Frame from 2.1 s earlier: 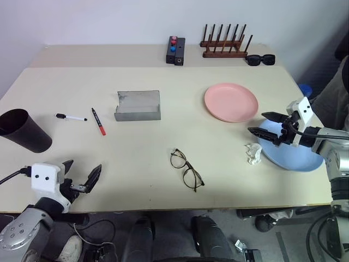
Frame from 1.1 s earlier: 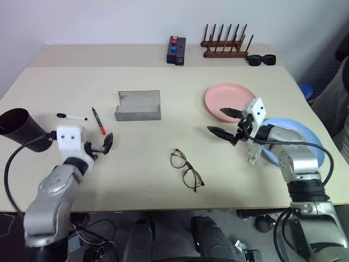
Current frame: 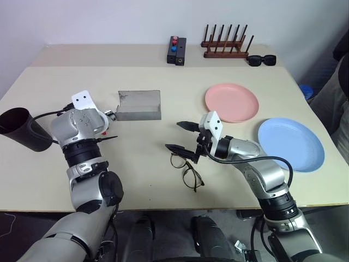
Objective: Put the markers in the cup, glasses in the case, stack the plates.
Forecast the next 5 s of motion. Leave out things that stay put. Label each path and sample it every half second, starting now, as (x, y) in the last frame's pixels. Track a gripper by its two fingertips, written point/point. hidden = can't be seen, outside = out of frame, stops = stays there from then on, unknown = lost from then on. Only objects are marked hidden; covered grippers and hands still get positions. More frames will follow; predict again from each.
black marker with red cap: (99, 122) (70, 94) (34, 58) hidden hidden hidden hidden hidden hidden hidden hidden
left gripper: (89, 121)/(108, 117) (67, 97)/(77, 94) (35, 66)/(41, 65) (1, 77)/(4, 75) (0, 115)/(0, 113) (0, 113)/(0, 112) (0, 115)/(3, 108) (0, 97)/(9, 87) (56, 105)/(80, 97) (62, 120)/(80, 112) (69, 118)/(75, 115)
right gripper: (177, 123)/(165, 145) (172, 123)/(162, 145) (168, 123)/(158, 146) (159, 118)/(148, 142) (150, 114)/(140, 139) (151, 114)/(140, 139) (151, 114)/(140, 139) (151, 115)/(140, 139) (152, 112)/(141, 137) stops

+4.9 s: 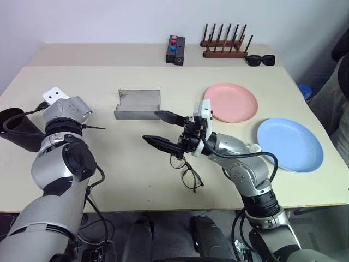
white marker with black cap: hidden hidden (33, 38) hidden hidden hidden hidden (17, 122) (13, 127) stops
left gripper: (68, 118)/(75, 115) (57, 91)/(62, 89) (25, 72)/(29, 70) (0, 113)/(0, 111) (0, 114)/(0, 112) (0, 114)/(1, 112) (0, 116)/(2, 112) (35, 115)/(42, 113) (122, 108)/(136, 119) (130, 112)/(142, 129) (134, 123)/(137, 126)
right gripper: (154, 112)/(142, 136) (154, 113)/(143, 137) (152, 109)/(141, 134) (148, 102)/(137, 128) (148, 102)/(137, 128) (147, 104)/(136, 130) (147, 106)/(137, 132) (153, 107)/(142, 133) (165, 109)/(156, 134) (195, 127)/(188, 153) (197, 127)/(190, 153)

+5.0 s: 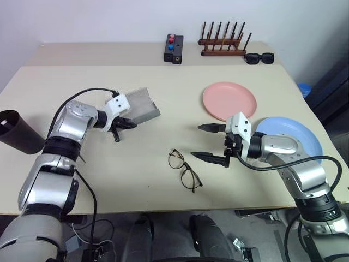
gray glasses case: (134, 109) (138, 145) (136, 148) (135, 149) (135, 149) (135, 149) (131, 151) (131, 151) (131, 150) (130, 147) (136, 146)
round-framed eyeglasses: (187, 170) (187, 170) (187, 170) (187, 169) (188, 168) (191, 161) (154, 143) (129, 149) (128, 146) (129, 138) (141, 148)
left gripper: (134, 123)/(137, 126) (130, 160)/(133, 164) (131, 155)/(132, 165) (130, 151)/(132, 163) (130, 163)/(135, 175) (128, 158)/(134, 170) (90, 159)/(99, 167) (76, 168)/(86, 176) (77, 166)/(87, 175) (80, 166)/(90, 174) (81, 166)/(91, 174)
right gripper: (197, 127)/(190, 153) (196, 130)/(191, 156) (194, 144)/(188, 167) (193, 151)/(186, 169) (193, 156)/(187, 165) (193, 156)/(190, 158) (156, 136)/(153, 139) (130, 142)/(128, 145) (129, 139)/(127, 142) (131, 132)/(129, 134) (140, 141)/(138, 144)

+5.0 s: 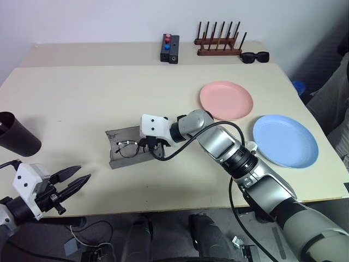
white marker with black cap: (7, 130) (7, 130) (7, 130) (7, 130) (7, 130) (7, 130) (12, 127) (12, 127) (12, 127) (12, 127) (15, 126)
pink plate: (226, 100) (226, 100) (226, 100) (226, 100) (226, 100) (226, 100) (230, 102) (230, 102) (230, 102) (230, 102) (243, 100)
left gripper: (81, 166)/(91, 174) (83, 164)/(93, 172) (85, 163)/(94, 171) (86, 163)/(96, 170) (87, 162)/(97, 170) (87, 159)/(97, 166) (116, 100)/(118, 103) (139, 122)/(141, 124) (146, 130)/(148, 133) (153, 139)/(154, 142) (160, 145)/(161, 147)
right gripper: (140, 141)/(138, 144) (140, 143)/(137, 146) (139, 142)/(136, 146) (137, 139)/(135, 142) (136, 142)/(133, 156) (134, 128)/(130, 148) (159, 117)/(156, 140) (188, 133)/(183, 154) (202, 124)/(198, 140) (217, 116)/(213, 126) (236, 114)/(232, 118)

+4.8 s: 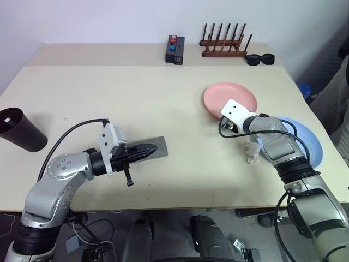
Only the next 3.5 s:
white marker with black cap: (12, 127) (19, 124) (22, 123) stops
pink plate: (230, 102) (264, 98) (292, 128) (296, 142) stops
crumpled white tissue: (252, 152) (255, 153) (256, 153) (256, 153) (255, 152) (257, 143) (270, 142) (277, 145)
left gripper: (156, 145)/(158, 147) (166, 144)/(167, 147) (175, 145)/(176, 148) (176, 147)/(177, 149) (177, 148)/(179, 150) (177, 147)/(178, 149) (171, 142)/(172, 145) (165, 140)/(166, 142)
right gripper: (223, 114)/(220, 118) (255, 114)/(250, 118) (284, 144)/(279, 149) (274, 143)/(268, 157) (262, 148)/(257, 157) (258, 143)/(255, 147) (274, 132)/(267, 142) (281, 123)/(269, 141)

